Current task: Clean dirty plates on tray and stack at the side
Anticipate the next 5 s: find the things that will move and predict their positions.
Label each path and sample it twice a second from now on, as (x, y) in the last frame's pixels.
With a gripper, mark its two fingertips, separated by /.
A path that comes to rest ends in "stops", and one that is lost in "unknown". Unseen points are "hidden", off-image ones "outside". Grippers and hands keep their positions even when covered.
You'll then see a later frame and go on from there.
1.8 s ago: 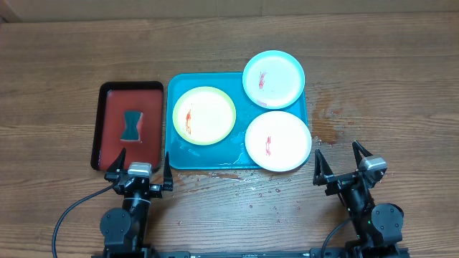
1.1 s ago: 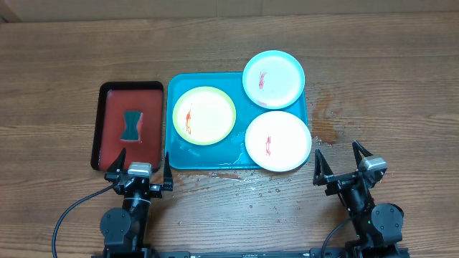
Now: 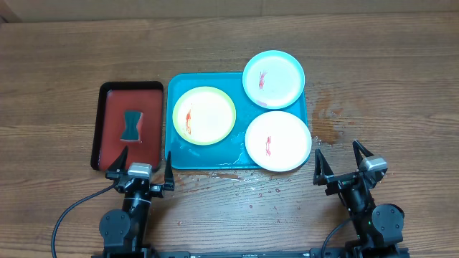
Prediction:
robot's left gripper: (127, 147)/(168, 152) (124, 143)/(168, 150) (115, 142)/(163, 149) (102, 135)/(155, 142) (113, 101)/(163, 111) (141, 97)/(180, 93) (128, 90)/(167, 85) (97, 80)/(140, 71) (98, 88)/(138, 80) (114, 117)/(138, 116) (118, 125)/(136, 123)
robot's right gripper: (317, 149)/(355, 141) (319, 145)/(359, 136) (325, 140)/(370, 130) (323, 131)/(372, 114) (298, 100)/(341, 82) (272, 82)/(304, 80) (232, 98)/(252, 97) (238, 119)/(251, 119) (241, 119)/(241, 119) stops

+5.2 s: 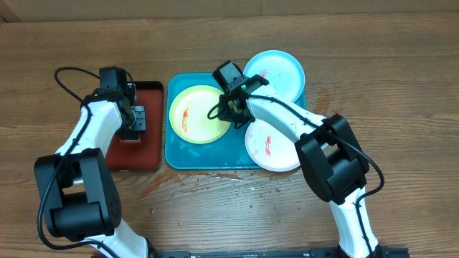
yellow plate: (201, 115) (201, 115) (201, 115) (202, 118) (203, 121) (205, 124) stops
green and orange sponge: (131, 126) (131, 127) (131, 128) (150, 127) (170, 126) (187, 126) (194, 127) (196, 125) (192, 121) (201, 123) (191, 127)
robot's left gripper: (120, 124)/(136, 123) (126, 125)/(135, 124) (129, 122)/(129, 122) (163, 94)/(163, 94) (181, 106)/(181, 106) (185, 122)/(185, 122) (195, 124)/(195, 124) (192, 126)/(192, 126) (184, 109)/(184, 109) (205, 128)/(205, 128) (182, 120)/(182, 120)
robot's right gripper: (241, 120)/(241, 120) (241, 120)/(241, 120) (241, 120)/(241, 120) (243, 129)/(243, 129) stops

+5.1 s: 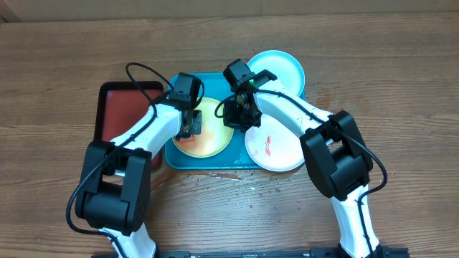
yellow plate: (202, 128) (203, 128) (203, 129) (202, 124) (202, 126) (201, 130) (205, 125) (213, 118) (222, 93) (224, 71) (226, 60)
green and orange sponge: (188, 128) (196, 133) (204, 137) (200, 124) (191, 123) (195, 128) (183, 114) (157, 94) (151, 90) stops
robot's left gripper: (183, 126)/(183, 126) (200, 113)/(200, 113) (201, 131)/(201, 131) (201, 116)/(201, 116) (187, 121)/(187, 121) (209, 133)/(209, 133) (158, 86)/(158, 86) (155, 81)/(156, 81) stops
robot's right gripper: (241, 131)/(241, 131) (241, 131)/(241, 131) (241, 131)/(241, 131) (240, 130)/(240, 130) (240, 131)/(240, 131) (239, 131)/(240, 131) (241, 135)/(241, 135) (250, 114)/(250, 114) (255, 100)/(255, 100) (253, 85)/(253, 85) (253, 78)/(253, 78)

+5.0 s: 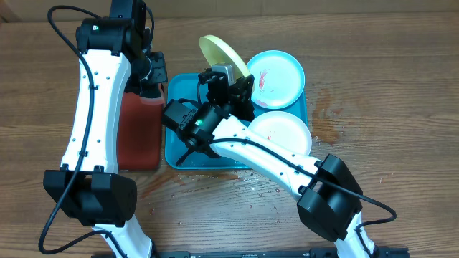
yellow plate: (226, 60) (223, 73) (244, 95) (313, 83) (350, 106) (350, 111) stops
white plate: (278, 141) (278, 141) (278, 141) (278, 141) (278, 141) (278, 141) (278, 141) (278, 142) (244, 133) (215, 126) (216, 129)
green and orange sponge: (151, 90) (151, 90) (151, 90) (151, 91) (151, 90) (151, 90) (151, 90) (151, 90) (151, 90) (156, 93) (164, 100)
robot's left gripper: (156, 83)/(156, 83) (156, 83)/(156, 83) (155, 84)/(156, 84) (155, 84)/(156, 84) (155, 84)/(156, 84) (156, 83)/(156, 83) (156, 83)/(156, 83) (156, 83)/(156, 83) (156, 83)/(156, 83) (156, 83)/(156, 83) (169, 95)/(169, 95)
robot's right gripper: (253, 78)/(253, 78) (253, 75)/(253, 75) (260, 102)/(260, 102) (367, 93)/(367, 93) (380, 132)/(385, 136) (352, 125)/(362, 131) (311, 149)/(318, 151) (317, 152)/(317, 152) (272, 139)/(272, 139) (254, 141)/(256, 141) (252, 137)/(255, 138)

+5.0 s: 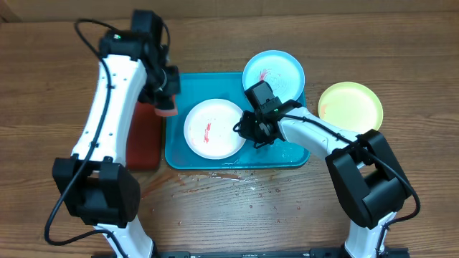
white plate: (216, 129) (213, 128) (212, 128) (208, 132) (203, 135) (203, 136) (205, 136) stops
green and orange sponge: (165, 100) (189, 118) (196, 128) (194, 128) (192, 128) (195, 132) (197, 134) (199, 139) (197, 134) (200, 128) (197, 125)
robot's left gripper: (171, 97)/(171, 97) (196, 118)/(196, 118) (197, 125)/(197, 125) (209, 132)/(209, 132) (193, 119)/(193, 119) (196, 136)/(197, 136) (191, 127)/(192, 127) (204, 142)/(204, 142) (190, 126)/(190, 126) (200, 122)/(201, 122) (200, 112)/(200, 112)
robot's right gripper: (252, 137)/(254, 138) (252, 138)/(252, 138) (249, 141)/(249, 141) (244, 144)/(244, 144) (241, 146)/(241, 146) (242, 145)/(242, 145) stops

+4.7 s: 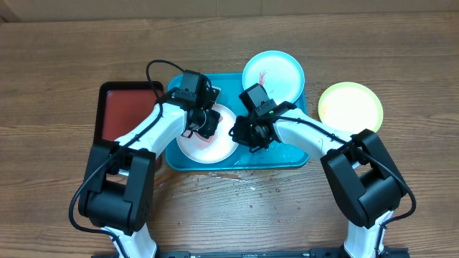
white plate: (207, 133) (207, 135) (206, 136) (205, 136) (212, 135) (239, 128) (249, 113) (259, 99) (262, 91) (256, 96) (243, 117)
green and orange sponge: (208, 128) (189, 124) (203, 126) (198, 114) (183, 100) (180, 105) stops
robot's left gripper: (210, 123)/(210, 123) (186, 118)/(186, 118) (210, 138)/(210, 138) (186, 117)/(186, 117) (182, 95)/(182, 95) (183, 100)/(184, 100) stops
robot's right gripper: (246, 144)/(246, 144) (245, 145)/(245, 145) (245, 146)/(245, 146) (244, 146)/(245, 146) (246, 147)/(246, 147) (281, 131)/(281, 131) (292, 116)/(292, 116) (295, 103)/(295, 103) (284, 95)/(284, 95) (282, 94)/(282, 94) (282, 127)/(282, 127)

